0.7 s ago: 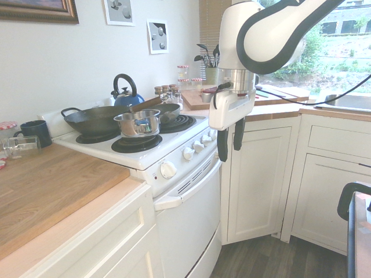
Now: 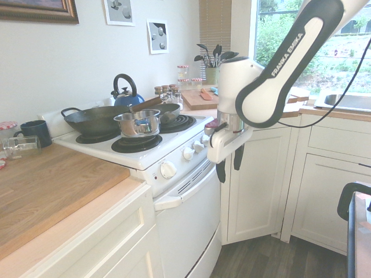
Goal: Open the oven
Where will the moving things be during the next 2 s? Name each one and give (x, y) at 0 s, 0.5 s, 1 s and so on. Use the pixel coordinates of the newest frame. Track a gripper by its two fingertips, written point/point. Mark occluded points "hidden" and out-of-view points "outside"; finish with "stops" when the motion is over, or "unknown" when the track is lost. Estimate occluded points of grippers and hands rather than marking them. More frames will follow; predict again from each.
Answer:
white oven door: (190, 218) (190, 218) (190, 218) (205, 224) (216, 228)
robot gripper: (223, 182)/(237, 170) (203, 184)/(216, 172) (193, 191)/(205, 178) (226, 199)/(236, 186) (252, 204)/(260, 190)

